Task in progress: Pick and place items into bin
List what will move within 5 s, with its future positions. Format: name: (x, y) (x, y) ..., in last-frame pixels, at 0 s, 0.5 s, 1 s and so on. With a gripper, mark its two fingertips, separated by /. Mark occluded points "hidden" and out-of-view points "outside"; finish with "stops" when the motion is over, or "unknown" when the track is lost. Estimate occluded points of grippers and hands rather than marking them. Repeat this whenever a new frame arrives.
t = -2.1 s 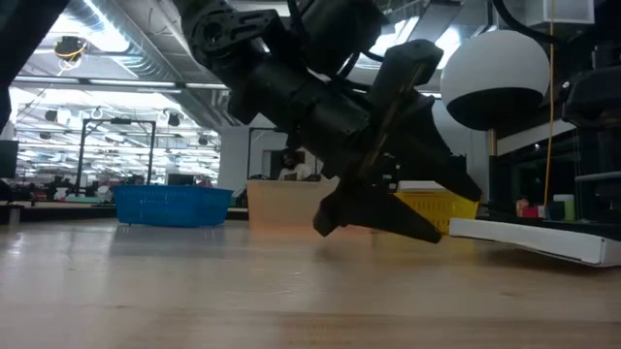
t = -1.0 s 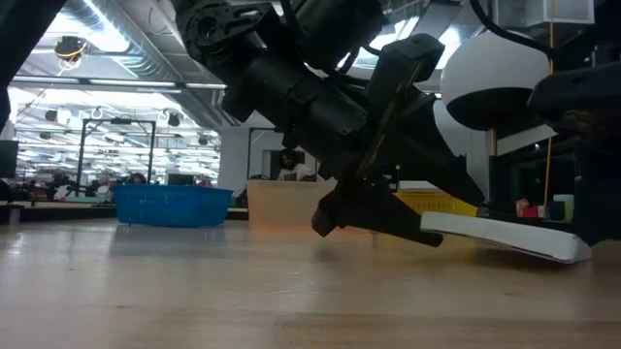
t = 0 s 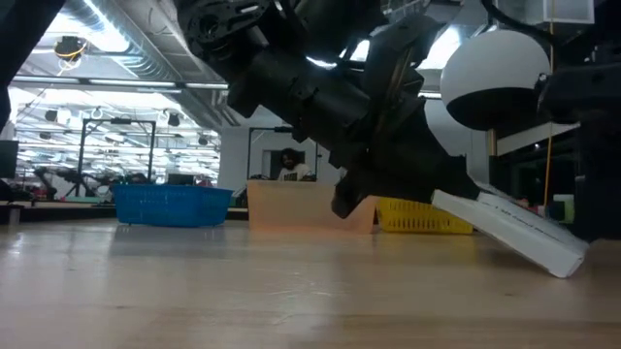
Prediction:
flat white cardboard box: (512, 227) (494, 178) (474, 102) (449, 31) (375, 13) (327, 8) (324, 4) (325, 2) hidden hidden hidden
robot's left gripper: (468, 202)/(471, 198) (450, 161)/(451, 159) (421, 77)/(422, 75) (419, 49)/(420, 47) (346, 24)/(347, 22) (309, 18)/(309, 16) (306, 3)/(305, 1) outside outside outside outside
robot's right gripper: (581, 243)/(581, 243) (555, 141)/(555, 141) (573, 100)/(573, 100) (576, 107)/(576, 107) (531, 90)/(531, 90) (465, 61)/(468, 66) (390, 9)/(400, 27) outside outside outside outside

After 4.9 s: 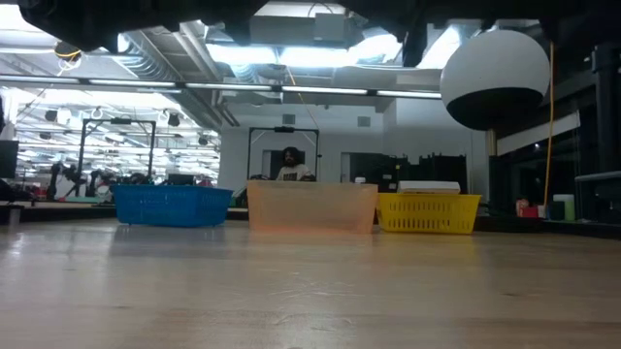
flat white cardboard box: hidden hidden hidden hidden (408, 39) (413, 69) (420, 115) (420, 140) (418, 157) (419, 159) (425, 166)
robot's left gripper: outside outside outside (272, 1)/outside (258, 20)/(258, 20) (255, 31)/(255, 31) (254, 31)/(254, 31) (250, 24)/(250, 24) (246, 18)/(245, 17) stops
robot's right gripper: outside outside outside outside (413, 12)/(414, 16) (428, 83)/(430, 86) (428, 109)/(429, 111) (426, 137)/(427, 139) (427, 150)/(428, 153) (425, 153)/(427, 156) (431, 161)/(437, 169)

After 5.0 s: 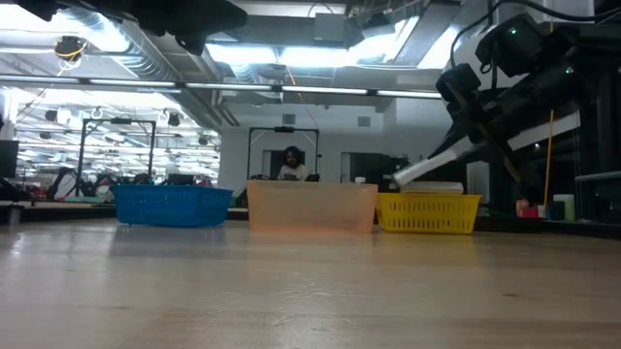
flat white cardboard box: (425, 166) (407, 173) (410, 180) stops
robot's left gripper: (246, 18)/(245, 17) (246, 18)/(245, 18) (246, 18)/(246, 18) (250, 25)/(249, 25) (256, 34)/(256, 33) (243, 36)/(243, 36) (201, 33)/(201, 33) (179, 55)/(179, 55) (178, 70)/(178, 70) (178, 105)/(178, 105) (177, 113)/(177, 113)
robot's right gripper: (431, 161)/(437, 169) (425, 143)/(435, 159) (429, 105)/(433, 121) (434, 87)/(434, 88) (446, 71)/(446, 71) (434, 30)/(434, 30) outside outside (431, 26)/(431, 26) (433, 60)/(433, 60) (464, 49)/(464, 49)

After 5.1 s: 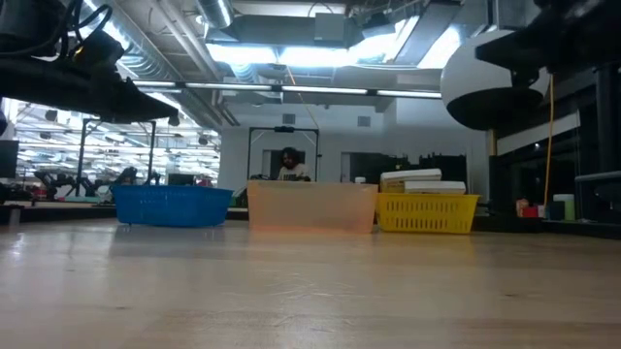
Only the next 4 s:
robot's right gripper: (474, 54)/(474, 54) (494, 47)/(494, 47) (496, 33)/(496, 33) (503, 54)/(503, 54) (518, 65)/(518, 65) (518, 66)/(518, 66) (525, 64)/(525, 64) stops

